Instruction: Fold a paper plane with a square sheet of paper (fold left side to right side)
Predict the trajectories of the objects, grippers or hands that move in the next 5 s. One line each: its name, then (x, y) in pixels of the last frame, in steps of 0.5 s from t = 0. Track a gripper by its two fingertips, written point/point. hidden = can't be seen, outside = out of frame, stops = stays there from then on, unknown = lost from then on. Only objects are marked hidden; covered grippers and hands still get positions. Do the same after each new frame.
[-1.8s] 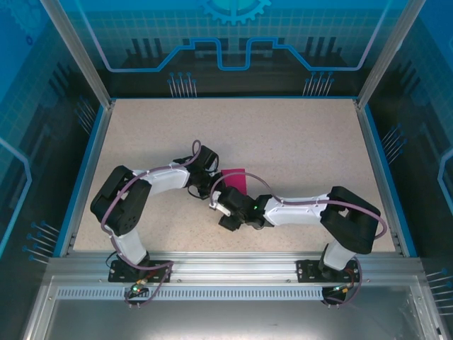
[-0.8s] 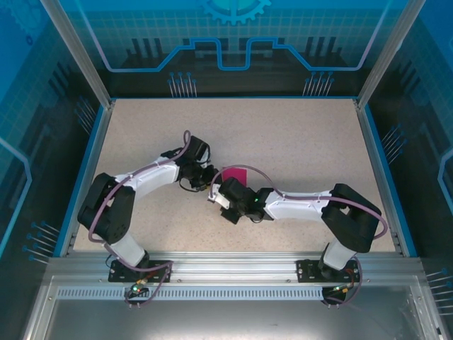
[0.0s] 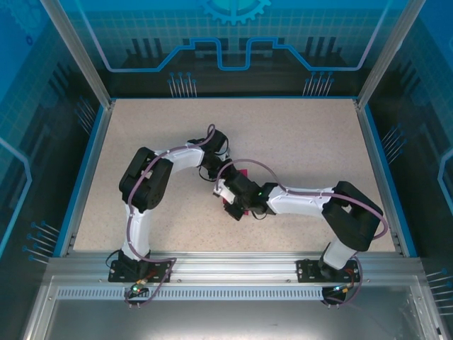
robot's left gripper: (232, 180)/(235, 180) (232, 181)/(235, 180) (233, 181)/(235, 180) (233, 181)/(235, 180) (233, 181)/(235, 180) (233, 181)/(235, 180) (233, 181)/(235, 180) (233, 181)/(235, 180) (233, 181)/(236, 180) (229, 171)/(235, 170) (231, 188)/(235, 187)
robot's right gripper: (228, 204)/(228, 204) (240, 192)/(240, 192) (245, 194)/(245, 194) stops

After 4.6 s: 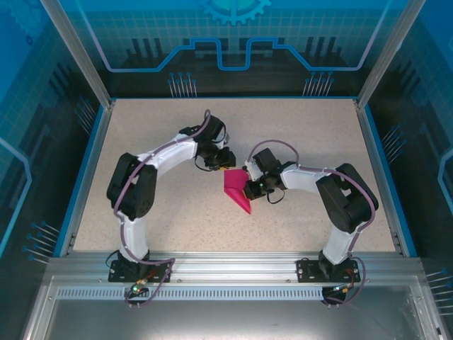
robot's left gripper: (228, 168)/(234, 167) (233, 188)/(237, 187) (235, 192)/(238, 191) (234, 195)/(237, 194) (235, 195)/(237, 194) (235, 195)/(237, 194) (235, 195)/(237, 194) (235, 195)/(237, 194) (235, 195)/(237, 194) (235, 195)/(237, 194) (232, 190)/(236, 189)
robot's right gripper: (247, 194)/(247, 194) (247, 195)/(247, 195) (247, 195)/(247, 195) (247, 194)/(247, 194) (249, 192)/(253, 191) (239, 208)/(243, 208) (242, 211)/(245, 211) (245, 215)/(247, 215) (252, 221)/(253, 221) (247, 211)/(248, 211) (248, 211)/(248, 211)

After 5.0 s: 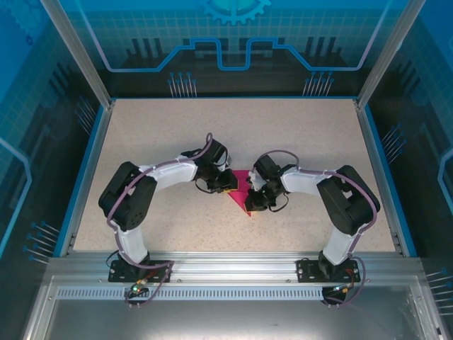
robot's left gripper: (233, 190)/(236, 189) (240, 204)/(243, 203) (240, 205)/(242, 204) (238, 203)/(241, 203) (227, 191)/(229, 190) (215, 180)/(218, 179) (234, 194)/(237, 194) stops

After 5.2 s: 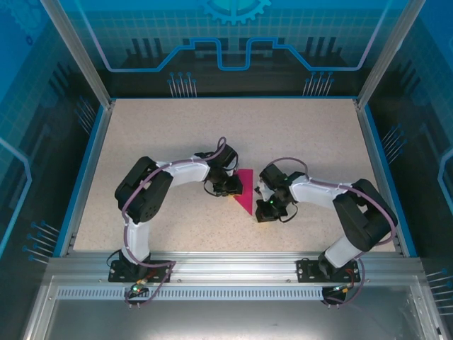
magenta paper sheet: (242, 188) (241, 187) (241, 187) (241, 187) (241, 187) (241, 187) (241, 187) (240, 186) (235, 182) (238, 187) (240, 187)
robot's left gripper: (235, 195)/(239, 194) (226, 178)/(235, 176) (217, 188)/(228, 186) (222, 191)/(232, 188) (232, 188)/(237, 187) (234, 189)/(237, 188) (235, 188)/(237, 188) (234, 188)/(236, 187) (224, 188)/(235, 185) (215, 175)/(229, 168) (224, 189)/(230, 186)
robot's right gripper: (259, 221)/(259, 221) (250, 195)/(258, 194) (247, 193)/(249, 193) (250, 192)/(250, 192) (250, 193)/(251, 193) (249, 197)/(255, 194) (242, 209)/(248, 205) (244, 207)/(248, 205) (244, 203)/(245, 203) (247, 206)/(247, 206) (251, 206)/(251, 206)

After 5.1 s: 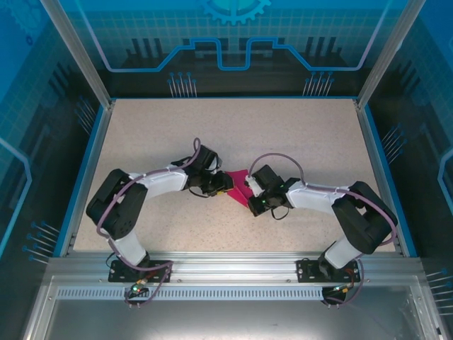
robot's left gripper: (226, 191)/(232, 188) (234, 189)/(238, 187) stops
robot's right gripper: (251, 206)/(251, 206) (252, 206)/(252, 206) (253, 205)/(253, 205) (247, 197)/(252, 196) (247, 193)/(247, 193) (250, 193)/(250, 193) (249, 192)/(249, 192) (251, 191)/(251, 191) stops

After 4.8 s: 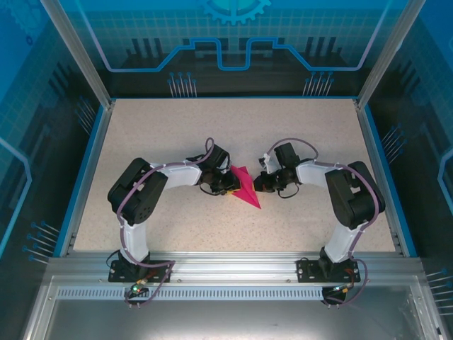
robot's left gripper: (235, 191)/(239, 189) (235, 191)/(239, 189) (235, 191)/(239, 189) (240, 178)/(244, 177) (244, 179)/(248, 177) (241, 183)/(245, 181) stops
robot's right gripper: (253, 189)/(254, 189) (253, 190)/(253, 190) (252, 190)/(252, 190) (252, 190)/(252, 190) (252, 190)/(252, 190) (251, 190)/(252, 190) (252, 187)/(255, 187) (248, 199)/(252, 199) (252, 204)/(255, 204) (255, 208)/(259, 208) (256, 203)/(260, 204)

